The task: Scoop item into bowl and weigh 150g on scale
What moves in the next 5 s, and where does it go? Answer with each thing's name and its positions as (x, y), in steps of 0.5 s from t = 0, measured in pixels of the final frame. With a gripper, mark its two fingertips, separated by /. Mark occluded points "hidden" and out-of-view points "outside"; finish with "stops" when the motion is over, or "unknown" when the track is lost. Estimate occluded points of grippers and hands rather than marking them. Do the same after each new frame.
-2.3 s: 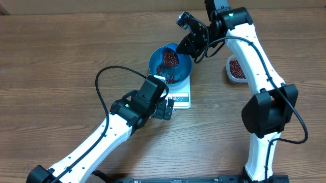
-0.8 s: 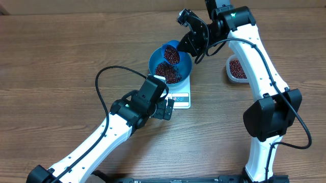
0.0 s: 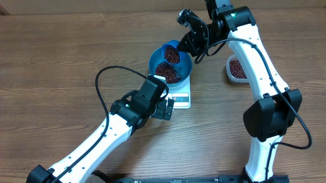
blue plastic scoop: (175, 52) (177, 48) (174, 52) (175, 51) (176, 49) (175, 49) (173, 49) (172, 50) (171, 51) (173, 49) (188, 44)
robot's right gripper: (179, 48)/(179, 48) (181, 46)/(181, 46) (177, 50)/(177, 50) (178, 48)/(178, 48) (178, 47)/(178, 47) (178, 49)/(178, 49) (175, 48)/(175, 48) (174, 51)/(174, 51) (173, 50)/(173, 50) (174, 50)/(174, 50) (189, 44)/(189, 44)

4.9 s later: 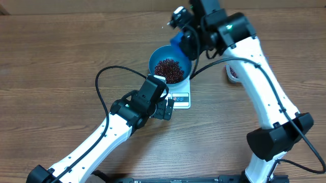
blue plastic scoop: (182, 44) (213, 43) (244, 51) (259, 55) (254, 61) (250, 66) (253, 64) (256, 62) (241, 57) (214, 50) (187, 43)
robot's right gripper: (184, 46)/(184, 46) (215, 40)/(215, 40) (246, 43)/(246, 43) (261, 51)/(261, 51) (248, 62)/(248, 62) (244, 65)/(244, 65) (249, 64)/(249, 64) (259, 62)/(259, 62) (262, 52)/(262, 52) (227, 40)/(227, 40) (190, 40)/(190, 40)

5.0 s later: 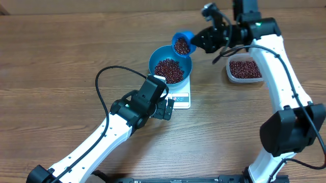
blue plastic scoop: (187, 43) (179, 46) (177, 47) (177, 47) (176, 46) (181, 44) (182, 47) (182, 47) (178, 52) (173, 58) (171, 62)
robot's right gripper: (190, 40)/(190, 40) (178, 48)/(178, 48) (179, 47)/(179, 47) (179, 47)/(179, 47) (178, 47)/(178, 47) (184, 43)/(184, 43) (185, 45)/(185, 45) (185, 45)/(185, 45) (175, 54)/(175, 54) (172, 57)/(172, 57) (172, 62)/(172, 62)

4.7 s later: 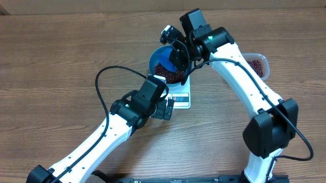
blue plastic scoop: (171, 60) (170, 63) (170, 65) (175, 58) (175, 56) (175, 51) (188, 48) (208, 47) (235, 51) (259, 57) (263, 60)
robot's right gripper: (172, 59)/(172, 59) (173, 65)/(173, 65) (171, 65)/(171, 65) (177, 54)/(177, 54) (179, 52)/(179, 52) (179, 49)/(179, 49) (184, 41)/(184, 41) (198, 41)/(198, 41) (240, 48)/(240, 48) (264, 56)/(264, 56) (265, 56)/(265, 56)

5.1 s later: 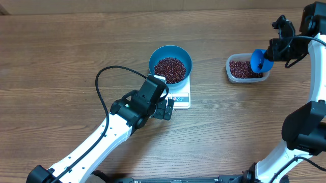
blue plastic scoop: (264, 60) (263, 59) (262, 59) (261, 60) (260, 60) (257, 58) (257, 52) (261, 52) (265, 53) (261, 56) (249, 61)
robot's right gripper: (265, 56)/(265, 56) (264, 55)/(264, 55) (264, 55)/(264, 55) (263, 55)/(263, 55) (261, 57)/(261, 57) (257, 56)/(257, 56) (255, 49)/(255, 49) (257, 48)/(257, 48) (264, 48)/(264, 48) (264, 54)/(264, 54) (254, 59)/(255, 59)

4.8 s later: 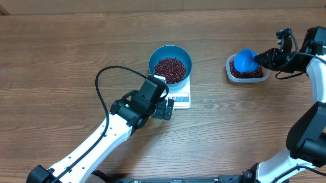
blue plastic scoop: (250, 60) (249, 62) (250, 65) (252, 67) (254, 69) stops
robot's left gripper: (145, 99)/(169, 105) (145, 99)/(169, 105) (145, 99)/(169, 105) (145, 99)/(169, 105) (145, 99)/(169, 105) (145, 99)/(169, 105) (145, 99)/(169, 105) (146, 97)/(171, 103) (146, 106)/(170, 114) (147, 107)/(171, 112) (147, 105)/(172, 109)
robot's right gripper: (255, 59)/(255, 59) (254, 60)/(254, 60) (253, 60)/(255, 61) (252, 61)/(263, 64) (258, 62)/(280, 66) (255, 55)/(275, 60) (242, 59)/(261, 63) stops

